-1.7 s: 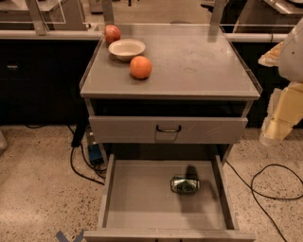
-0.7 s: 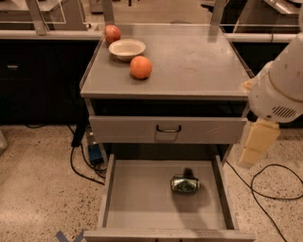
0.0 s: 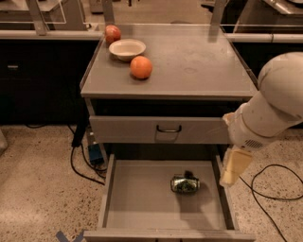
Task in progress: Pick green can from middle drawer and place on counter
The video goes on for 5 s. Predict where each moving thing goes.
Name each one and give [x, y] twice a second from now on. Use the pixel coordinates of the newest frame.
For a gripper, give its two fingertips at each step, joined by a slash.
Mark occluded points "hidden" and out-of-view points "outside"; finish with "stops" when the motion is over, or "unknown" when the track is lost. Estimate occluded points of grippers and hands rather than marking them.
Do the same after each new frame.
robot gripper: [225, 184]/[224, 118] [222, 187]/[220, 123] [218, 190]/[215, 128] [214, 195]/[210, 136] [206, 203]/[202, 148] [199, 210]/[196, 158] [197, 211]/[194, 162] [194, 212]/[191, 165] [191, 212]/[189, 167] [188, 212]/[186, 168] [184, 210]/[183, 169]

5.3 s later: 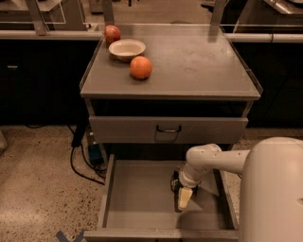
green can: [185, 184] [185, 186] [185, 189] [185, 190] [185, 191] [187, 191] [191, 190] [197, 182] [203, 172] [203, 170] [205, 162]
robot gripper: [181, 208]/[180, 169] [180, 205]/[180, 173] [179, 201]/[180, 177] [179, 198]/[180, 180] [179, 199]/[180, 181] [181, 199]/[181, 181] [185, 199]/[185, 179] [189, 193]/[189, 170] [195, 182]/[193, 158] [194, 181]/[193, 157] [196, 174]/[194, 148]

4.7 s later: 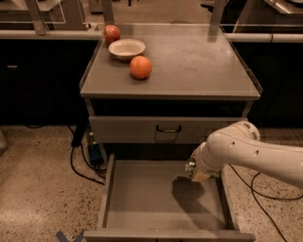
green can: [203, 169] [206, 159] [209, 148] [215, 136] [219, 123] [224, 110] [229, 96] [226, 88] [221, 82] [217, 78] [212, 75]
robot gripper: [194, 180]/[193, 156] [197, 171]/[195, 144] [199, 161]/[196, 133] [204, 150]/[200, 121] [208, 138]/[204, 108] [212, 126]/[208, 95] [216, 113]/[213, 81] [214, 105]/[210, 75] [210, 99]/[206, 69] [207, 94]/[202, 66] [203, 90]/[197, 63]

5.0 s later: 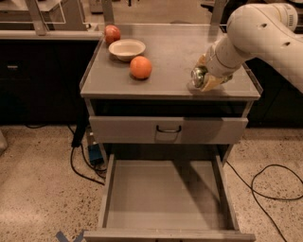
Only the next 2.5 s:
green can: [212, 75] [209, 75] [205, 76] [205, 76] [200, 74] [195, 71]
robot gripper: [203, 90]/[197, 63] [200, 90]/[195, 64] [198, 90]/[193, 64] [198, 90]/[193, 64] [202, 98]/[192, 58] [206, 105]/[192, 52]

